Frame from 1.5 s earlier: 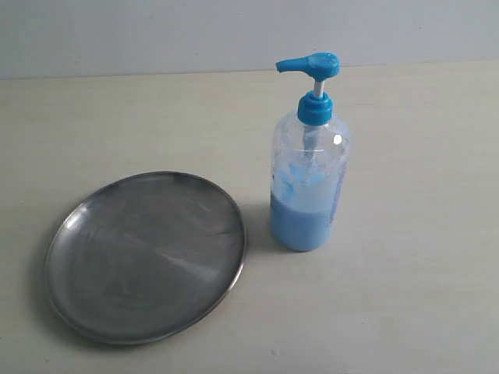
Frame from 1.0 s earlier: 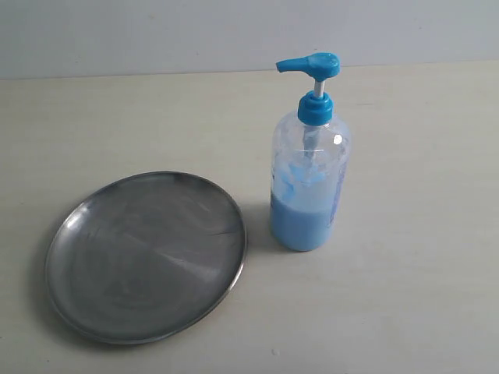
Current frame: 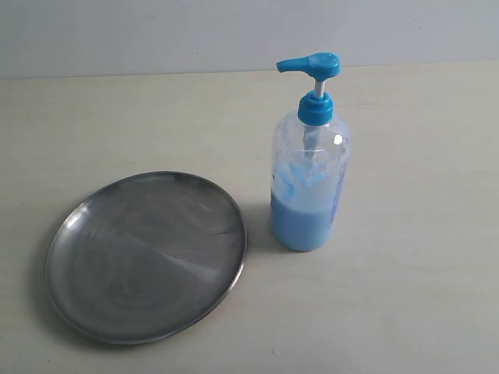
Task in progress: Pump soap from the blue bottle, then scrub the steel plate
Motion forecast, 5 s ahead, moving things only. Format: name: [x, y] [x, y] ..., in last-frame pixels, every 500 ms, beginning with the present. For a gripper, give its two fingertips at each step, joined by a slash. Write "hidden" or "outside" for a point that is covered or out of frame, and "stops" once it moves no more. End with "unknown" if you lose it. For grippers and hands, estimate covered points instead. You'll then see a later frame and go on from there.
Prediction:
robot's right gripper: outside outside outside outside outside outside [465, 138]/[465, 138] [413, 181]/[414, 181] [407, 171]/[407, 171] [407, 171]/[408, 171] [386, 184]/[387, 183]

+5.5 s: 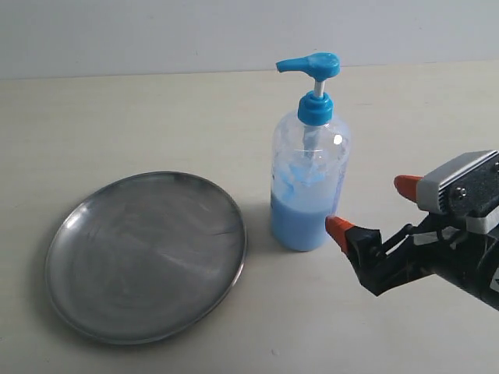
blue soap pump bottle: [309, 168] [309, 168] [308, 167] [307, 166] [307, 165] [306, 159] [301, 153] [288, 156] [274, 159] [264, 161] [250, 162]
robot's right gripper: [328, 224]/[395, 186] [315, 227]/[379, 188] [275, 202]/[351, 172] [271, 190]/[350, 172] [266, 164]/[346, 152] [271, 147]/[350, 141] [261, 141]/[325, 125] [247, 150]/[309, 128] [233, 161]/[293, 132] [228, 166]/[284, 129] [213, 170]/[266, 129]

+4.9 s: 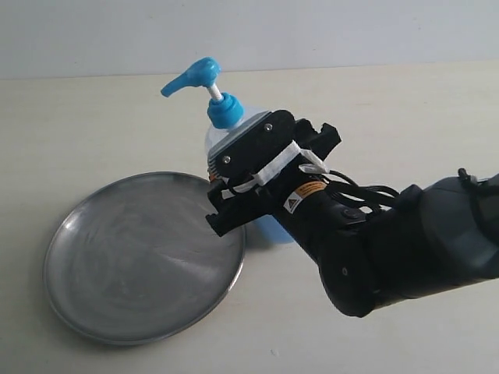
blue soap pump bottle: [251, 163] [244, 159] stops
robot's right gripper: [216, 171]/[269, 130] [210, 169]/[262, 127] [210, 169]/[262, 127] [208, 169]/[260, 127] [208, 170]/[260, 127] [208, 169]/[259, 127] stops

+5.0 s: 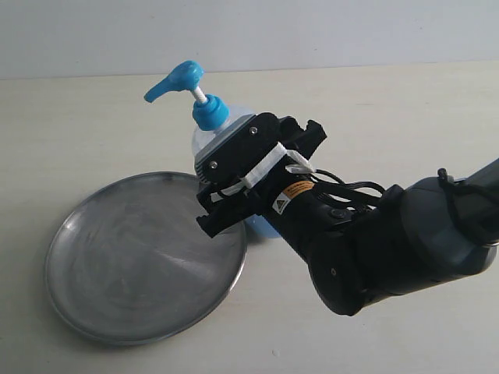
robot's left gripper: outside [13, 34]/[14, 34] [112, 18]/[113, 18] [175, 39]/[175, 39] [179, 52]/[180, 52] [178, 68]/[178, 68] [185, 70]/[186, 70] [174, 76]/[174, 76] [184, 69]/[185, 69] [189, 56]/[190, 56] [182, 68]/[183, 68]

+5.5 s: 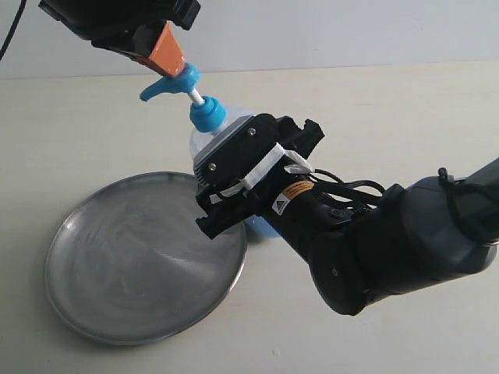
blue soap pump bottle: [239, 161] [237, 162] [237, 162] [238, 162] [239, 161] [243, 160] [248, 160] [242, 161] [260, 157] [278, 143] [286, 127]
robot's left gripper: [179, 68]/[179, 68] [177, 70]/[178, 70] [177, 70]/[178, 70] [180, 73]/[181, 73] [191, 77]/[191, 77] [202, 87]/[202, 87] [215, 89]/[216, 89] outside outside [86, 20]/[87, 20] [95, 109]/[96, 110]
robot's right gripper: [201, 172]/[252, 127] [199, 174]/[249, 128] [199, 174]/[249, 128] [199, 174]/[249, 128] [199, 173]/[250, 128] [201, 172]/[252, 128] [208, 167]/[260, 126] [200, 173]/[251, 128] [217, 159]/[274, 125] [242, 136]/[305, 113] [246, 116]/[314, 101]

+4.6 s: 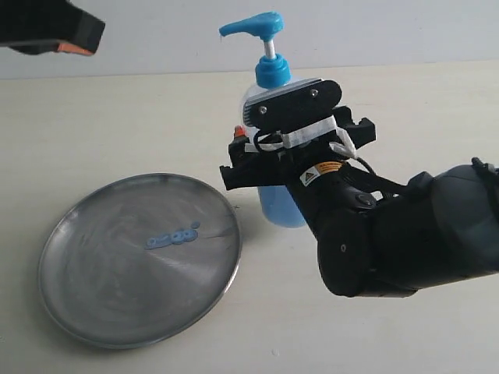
blue soap pump bottle: [281, 138] [287, 124] [304, 131] [302, 148] stops
robot's left gripper: [86, 42]/[87, 42] [99, 113]/[99, 113] [113, 107]/[113, 107] [120, 104]/[121, 105] [122, 108]/[123, 108] [122, 108]/[123, 108] [122, 108]/[123, 108] [122, 112]/[123, 113] [122, 140]/[123, 141] [140, 206]/[141, 206] [153, 240]/[154, 240]
robot's right gripper: [242, 130]/[307, 108] [246, 114]/[314, 102] [261, 121]/[324, 107] [261, 136]/[321, 124] [257, 131]/[323, 119] [260, 85]/[336, 69] [261, 117]/[332, 103] [282, 183]/[312, 164] [399, 231]/[399, 230] [441, 170]/[441, 170] [452, 150]/[452, 150]

